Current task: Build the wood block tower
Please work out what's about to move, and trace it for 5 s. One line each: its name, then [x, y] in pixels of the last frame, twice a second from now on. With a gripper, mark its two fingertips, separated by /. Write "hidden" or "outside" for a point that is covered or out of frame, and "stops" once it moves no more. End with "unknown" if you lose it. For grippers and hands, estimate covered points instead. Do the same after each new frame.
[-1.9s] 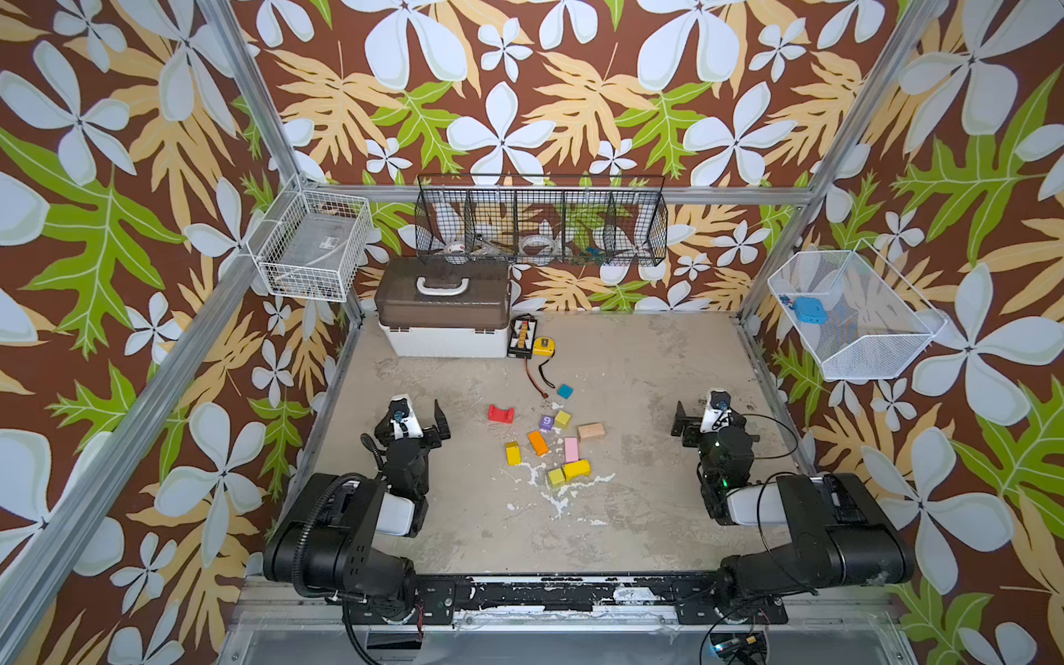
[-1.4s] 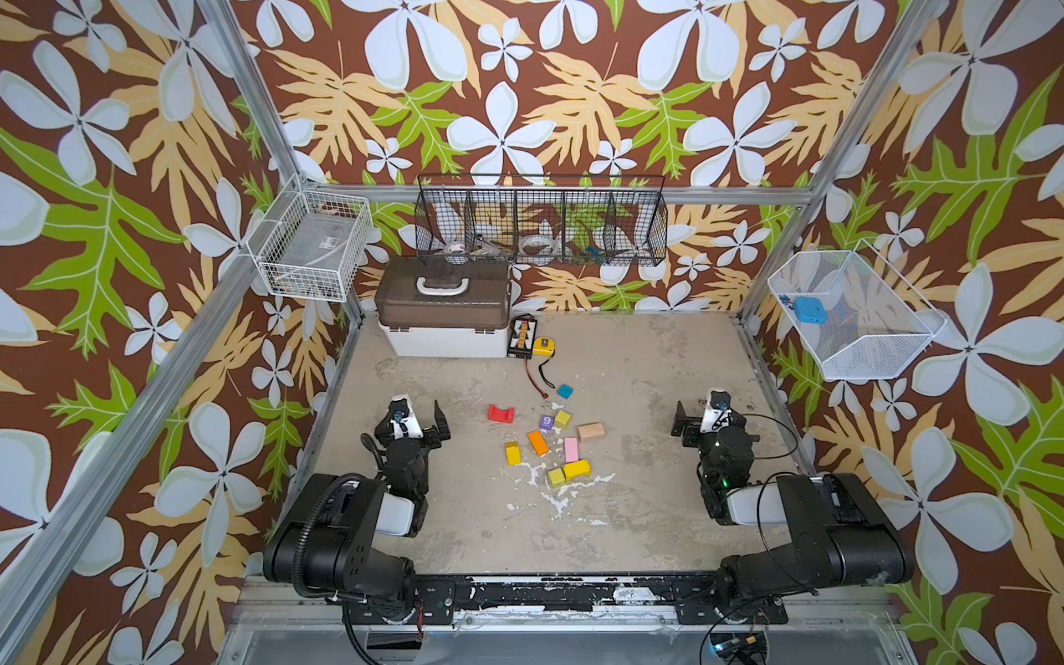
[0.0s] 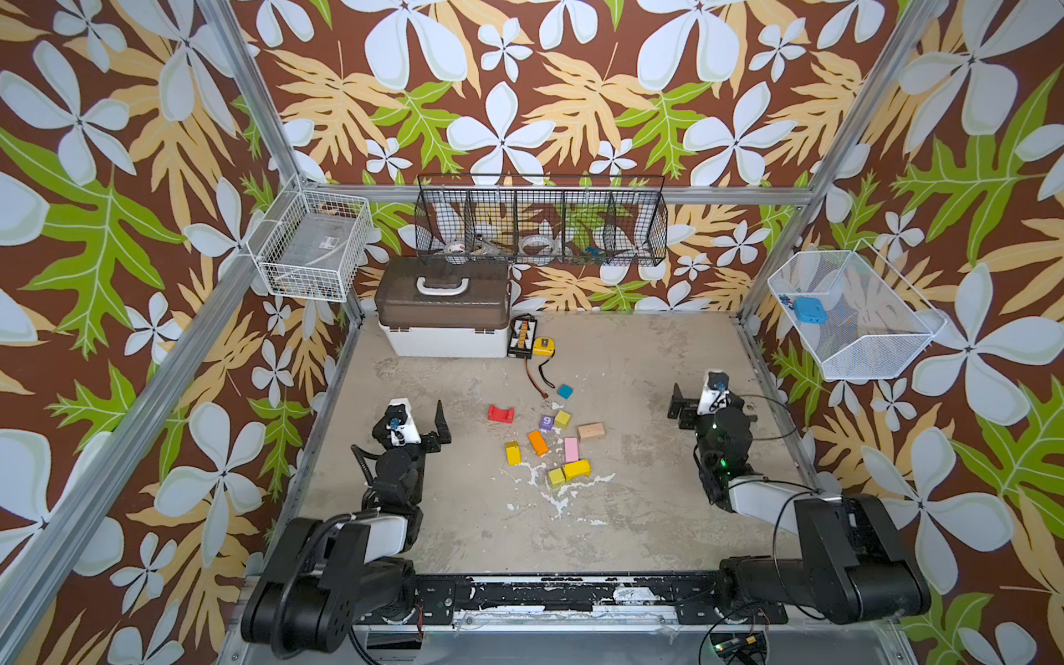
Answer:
robot's left gripper: [393, 407]/[438, 403] [392, 388]/[436, 383] [402, 425]/[440, 410] [412, 438]/[448, 424] [419, 434]/[454, 425] [419, 435]/[454, 425] [419, 435]/[454, 425] [419, 435]/[454, 424] [419, 435]/[454, 424] [419, 435]/[455, 424] [439, 429]/[474, 424]
robot's right gripper: [677, 385]/[722, 387] [680, 374]/[721, 383] [711, 402]/[748, 415] [646, 414]/[681, 422] [581, 427]/[619, 422] [574, 433]/[608, 426] [582, 435]/[609, 431] [592, 430]/[616, 428] [597, 422]/[620, 423] [594, 414]/[626, 415] [587, 443]/[621, 440]

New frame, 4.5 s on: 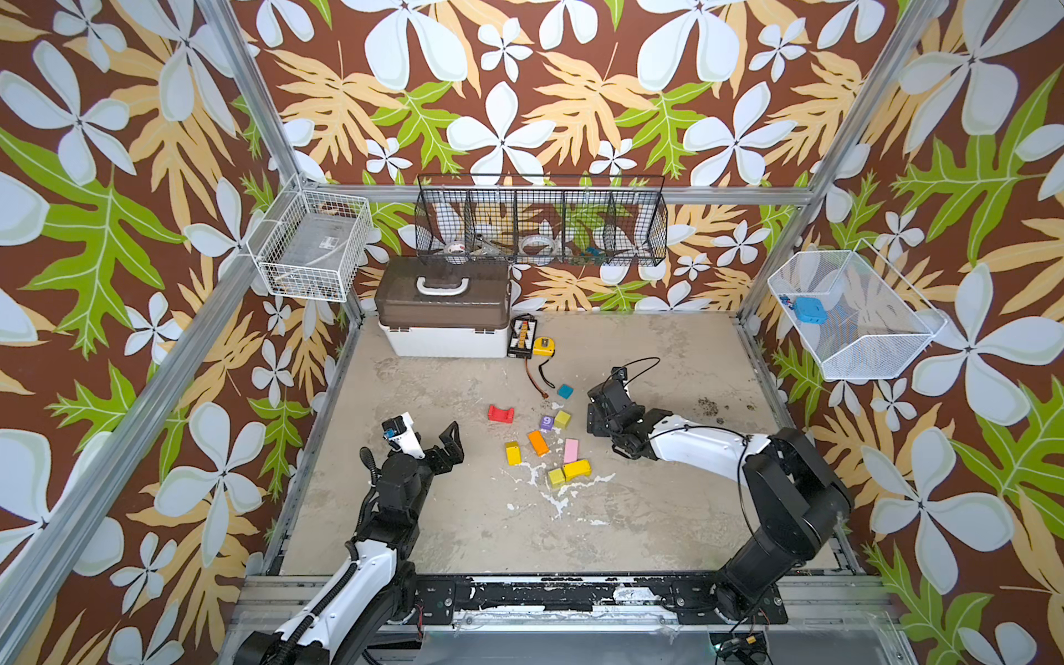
robot's left gripper: [419, 435]/[456, 424] [443, 429]/[477, 424] [460, 443]/[490, 439] [470, 445]/[497, 448] stops
robot's right gripper: [594, 413]/[627, 414] [587, 445]/[622, 441] [580, 465]/[611, 458] [564, 474]/[594, 464] [567, 475]/[598, 465] [567, 470]/[593, 463] [587, 459]/[611, 456] [599, 441]/[622, 441] [594, 434]/[617, 434] [594, 431]/[619, 432] [595, 434]/[627, 435]

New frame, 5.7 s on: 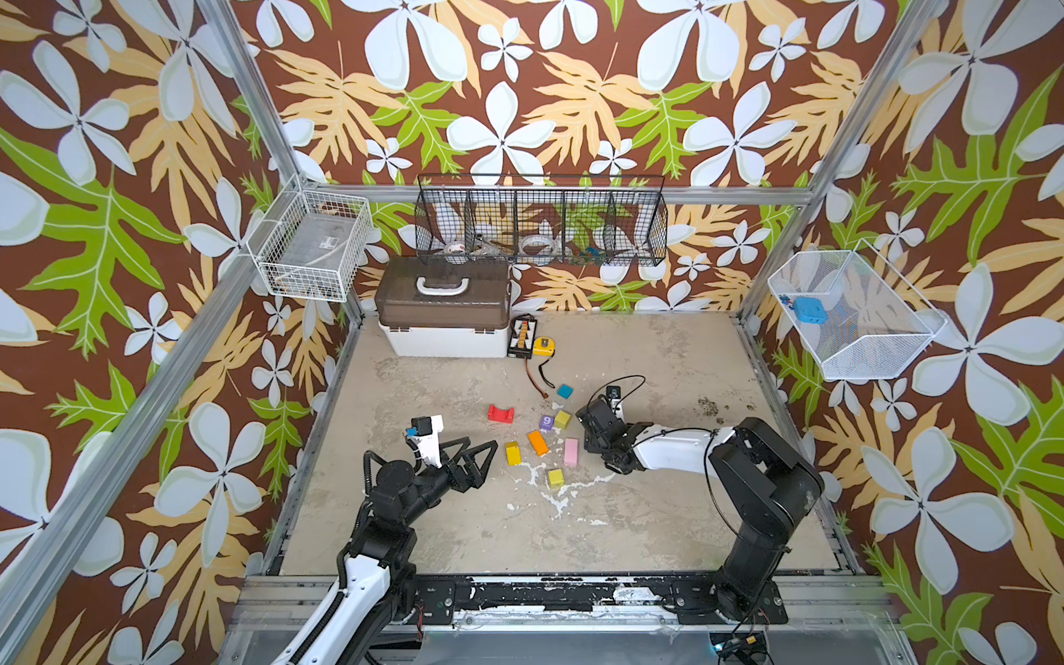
robot's right gripper: [594, 430]/[622, 432] [593, 429]/[620, 430] [595, 427]/[624, 429] [595, 425]/[622, 426] [594, 407]/[626, 409] [610, 390]/[625, 391] [609, 399]/[618, 399] [611, 403]/[619, 403] stops

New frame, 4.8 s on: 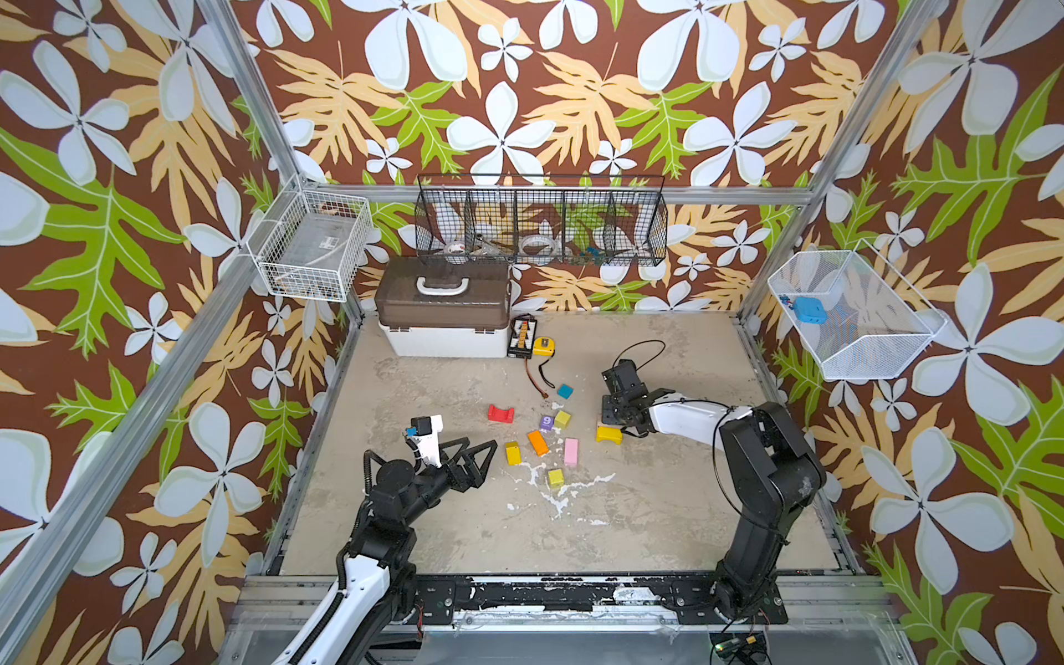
robot's left gripper: [469, 440]/[495, 443] [467, 441]/[494, 443] [449, 436]/[474, 419] [451, 433]/[477, 420] [454, 428]/[481, 416] stops
robot's right gripper: [613, 409]/[621, 410] [612, 395]/[629, 396] [587, 388]/[614, 387] [568, 407]/[593, 403] [572, 413]/[595, 412] [577, 415]/[600, 413] [567, 443]/[587, 440] [560, 455]/[579, 451] [563, 453]/[578, 450] [567, 450]/[576, 448] [586, 416]/[597, 416]

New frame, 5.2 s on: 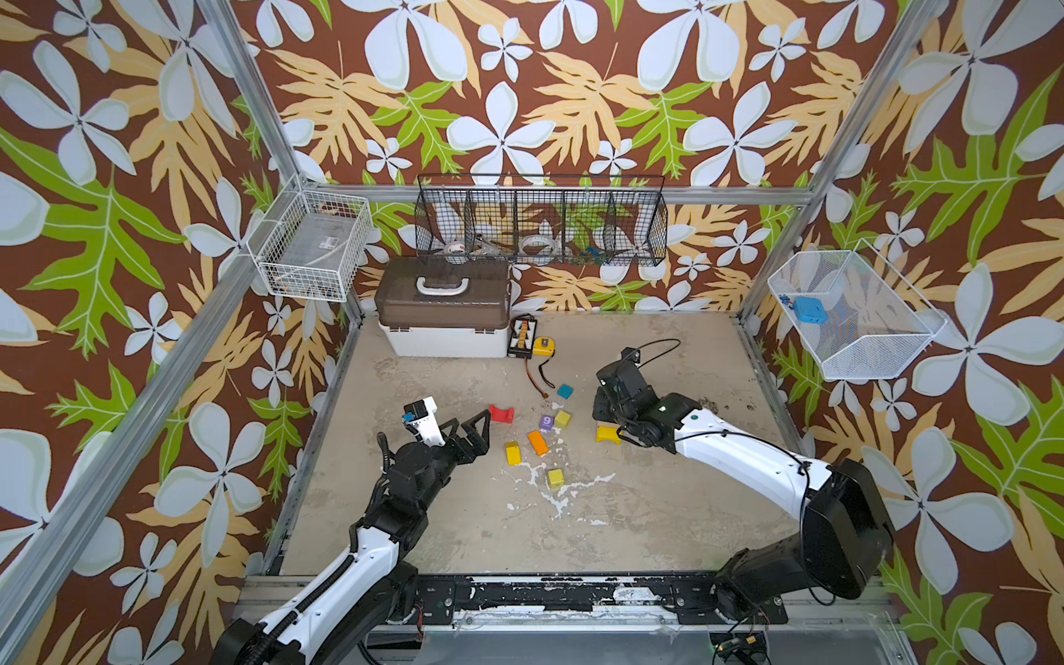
robot's right gripper: [600, 398]/[610, 400] [617, 417]/[627, 419] stops

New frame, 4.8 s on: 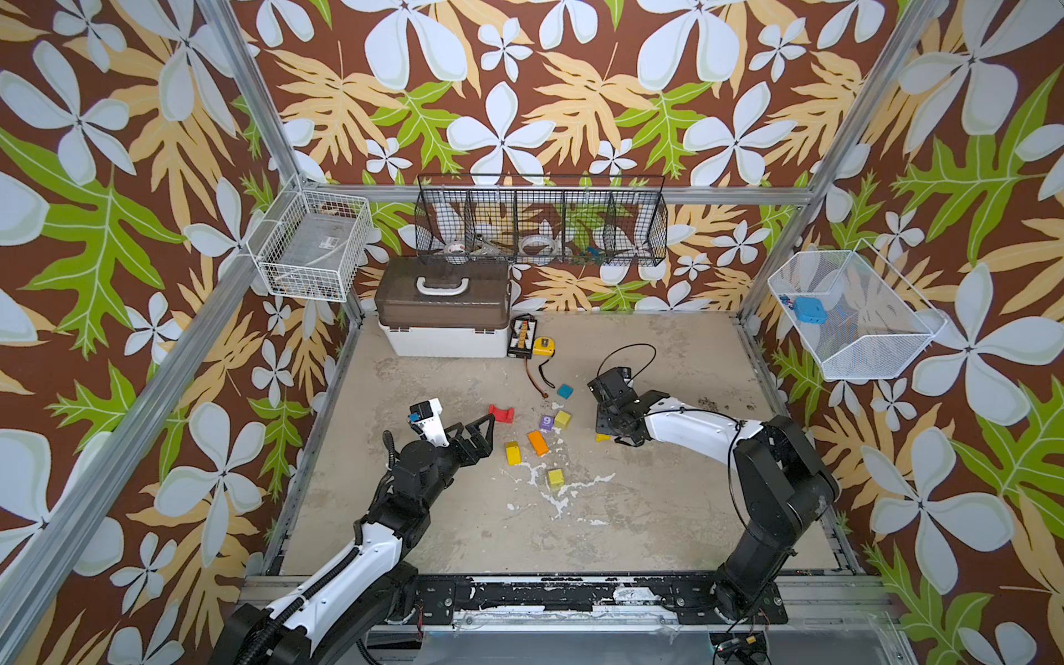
robot's left gripper: [462, 425]/[492, 416] [462, 425]/[492, 416] [462, 425]/[492, 416] [462, 425]/[492, 416] [462, 425]/[492, 416] [462, 425]/[492, 416] [464, 424]/[493, 416] [491, 422]/[526, 424] [508, 429]/[545, 445] [526, 436]/[552, 455] [524, 441]/[552, 462]
robot's right gripper: [608, 420]/[623, 421] [610, 418]/[624, 420] [611, 418]/[625, 420] [611, 419]/[625, 420] [610, 418]/[624, 420] [606, 418]/[626, 421] [606, 410]/[627, 413] [618, 404]/[645, 408] stops

